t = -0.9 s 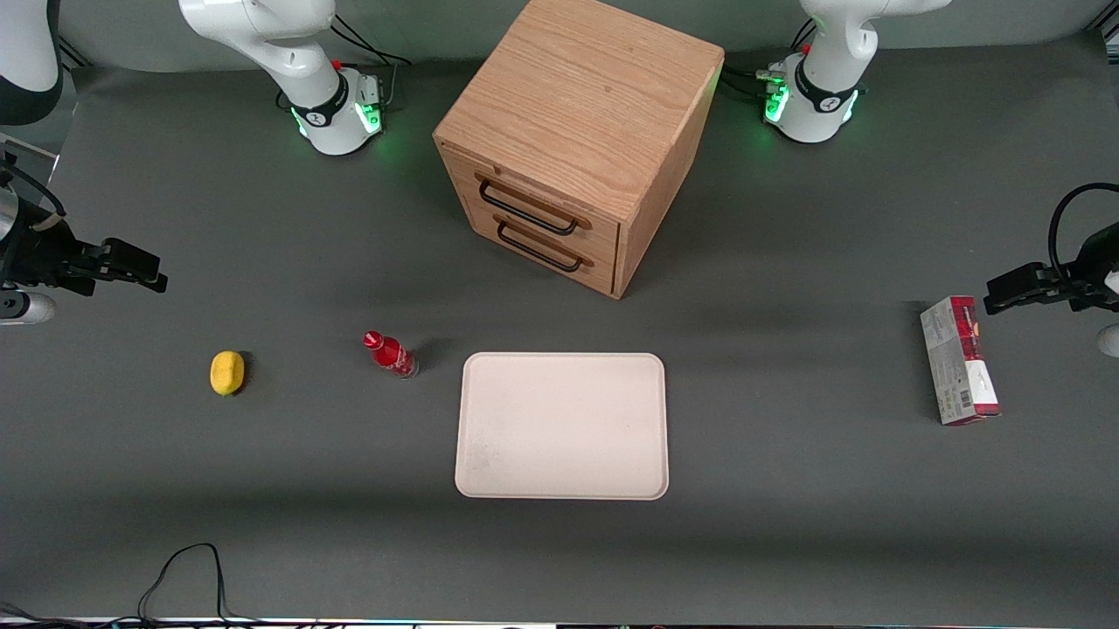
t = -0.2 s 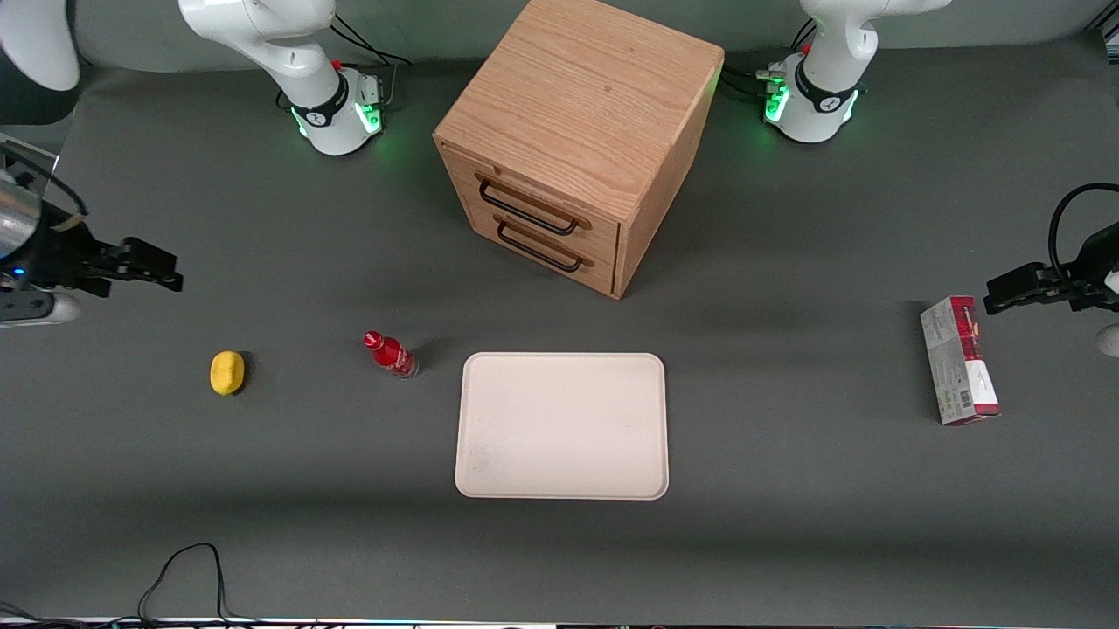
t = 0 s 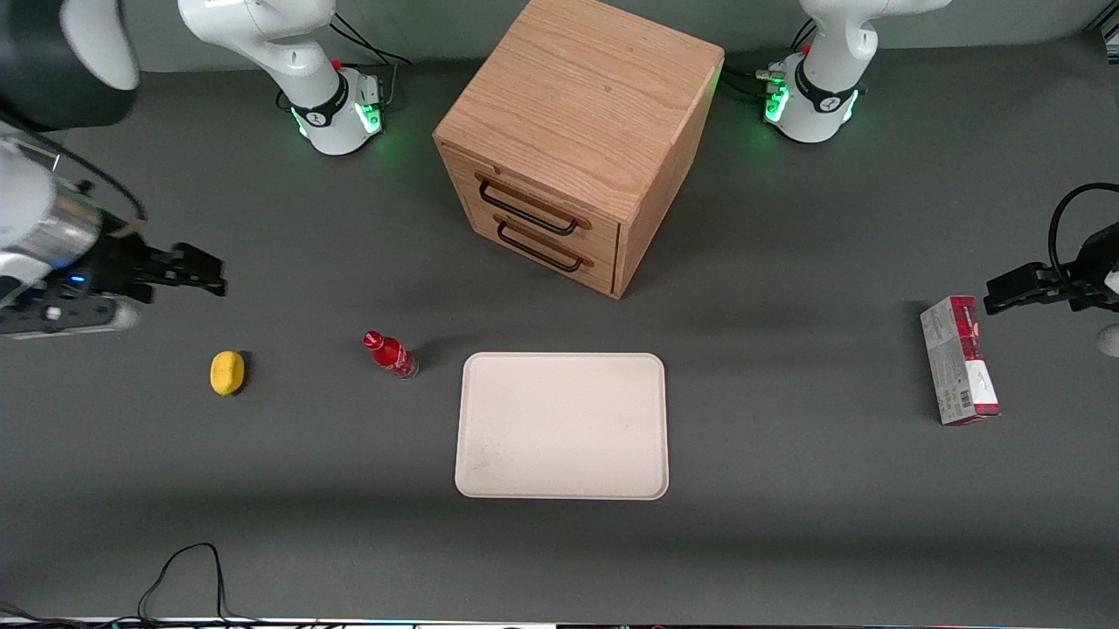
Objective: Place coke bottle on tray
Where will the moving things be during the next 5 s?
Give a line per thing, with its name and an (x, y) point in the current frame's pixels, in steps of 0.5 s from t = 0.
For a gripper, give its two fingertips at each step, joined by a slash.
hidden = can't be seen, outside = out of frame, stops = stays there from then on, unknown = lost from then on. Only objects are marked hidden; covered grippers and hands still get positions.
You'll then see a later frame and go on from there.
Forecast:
red coke bottle: (392, 355) (392, 355) (392, 355) (392, 355) (392, 355) (392, 355) (392, 355) (393, 356) (382, 351) (366, 344) (356, 340)
gripper: (158, 297)/(226, 291) (281, 302)/(348, 294) (278, 311)/(343, 305) (310, 336)/(369, 330) (336, 346)/(388, 341) (352, 345)/(402, 339) (355, 345)/(401, 340) (372, 346)/(388, 344) (355, 347)/(373, 345) (282, 287)/(305, 284) (325, 326)/(349, 323)

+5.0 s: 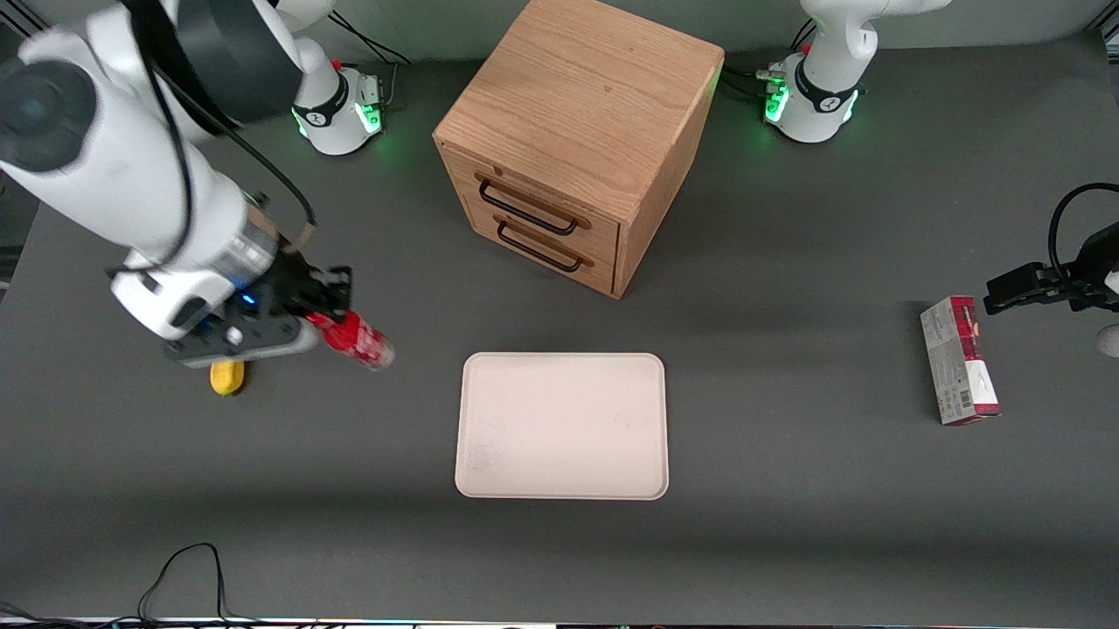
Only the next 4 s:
red coke bottle: (351, 337) (407, 379) (456, 419) (472, 446) stops
gripper: (318, 320)/(341, 317) (402, 367)/(424, 361) (431, 412)/(452, 406) (455, 439)/(473, 435) (456, 444)/(480, 439) (426, 436)/(484, 422) (344, 349)/(415, 334) (161, 340)/(230, 334) (125, 298)/(192, 292)

